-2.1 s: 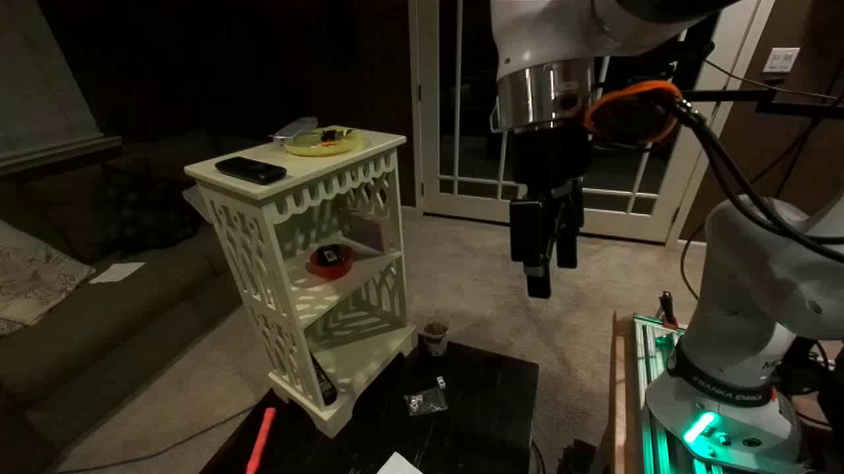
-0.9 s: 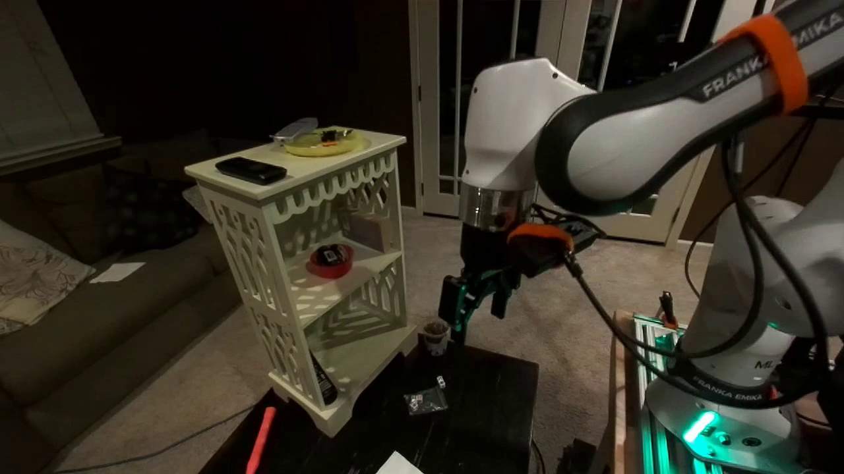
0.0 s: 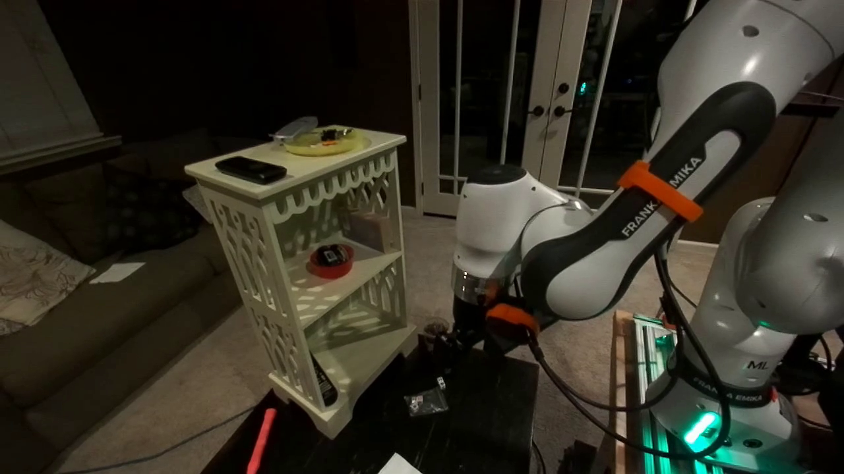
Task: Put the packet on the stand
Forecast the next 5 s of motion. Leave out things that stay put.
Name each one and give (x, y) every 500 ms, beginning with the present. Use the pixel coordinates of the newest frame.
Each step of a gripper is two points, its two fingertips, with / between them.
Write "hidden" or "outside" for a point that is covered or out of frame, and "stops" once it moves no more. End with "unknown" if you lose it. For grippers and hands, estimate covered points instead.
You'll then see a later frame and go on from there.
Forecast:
gripper: (485, 352)/(449, 374) (473, 357)/(437, 380) (444, 354)/(408, 370) (442, 373)/(408, 391) (433, 371)/(399, 388) (406, 354)/(378, 370) (389, 354)/(367, 374) (381, 355)/(359, 374) (370, 368)/(347, 383) (360, 376)/(336, 386) (346, 367)/(321, 377)

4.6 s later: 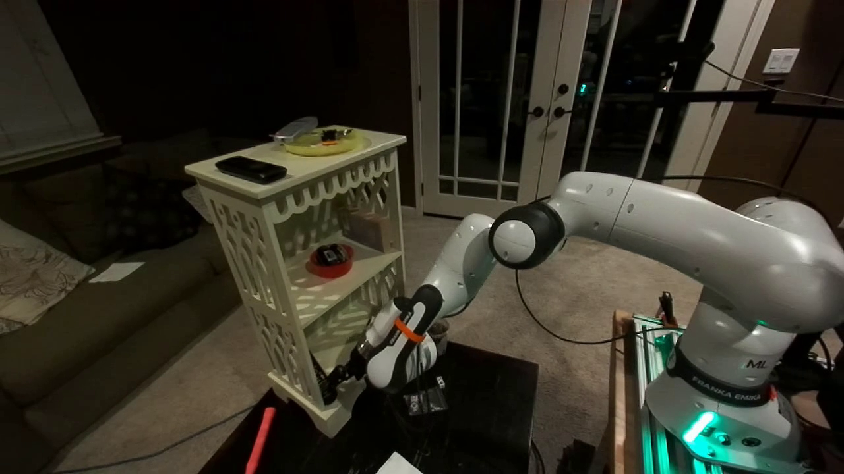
gripper: (357, 377)/(333, 387) (345, 366)/(321, 377) (344, 362)/(323, 381) (347, 358)/(328, 381) (357, 364)/(340, 389) (363, 369)/(344, 393) (372, 368)/(353, 391) (393, 388)/(378, 414) (418, 387)/(407, 414) stops

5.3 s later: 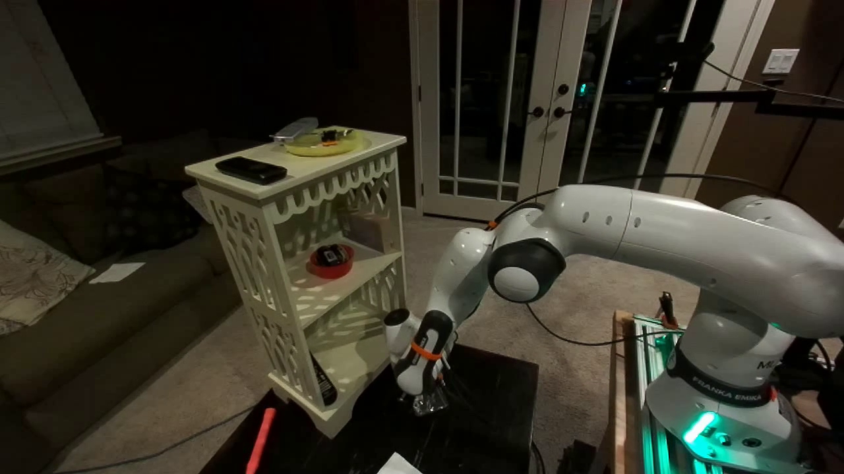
small clear plastic packet: (429, 402) (426, 398) (422, 393) (419, 378) (424, 352) (422, 334) (410, 288) (409, 210) (422, 147) (388, 125) (336, 124)
gripper: (423, 390)/(412, 411) (417, 397)/(412, 406) (411, 394)/(406, 403) (407, 377)/(401, 386) (412, 335)/(405, 343) (415, 340)/(408, 348) (398, 289)/(391, 295) (394, 204)/(388, 209) (423, 138)/(417, 141) (382, 110)/(373, 110) (315, 80)/(302, 74)

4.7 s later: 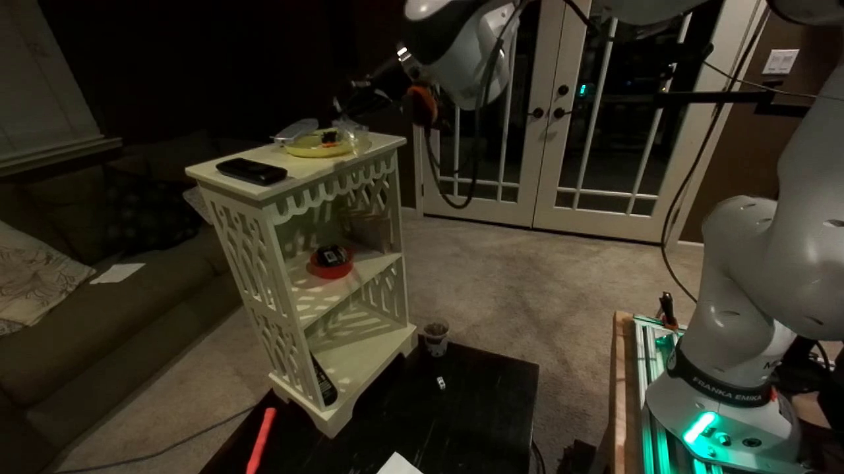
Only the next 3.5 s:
small clear plastic packet: (351, 133) (324, 117) (301, 107) (304, 138) (319, 137) stops
gripper: (344, 116)/(332, 113) (310, 51)/(296, 43) (295, 88)/(282, 86) (326, 132)/(308, 137) (331, 122)/(302, 128) (333, 65)/(303, 64) (380, 95)/(362, 107) (435, 150)/(434, 167)

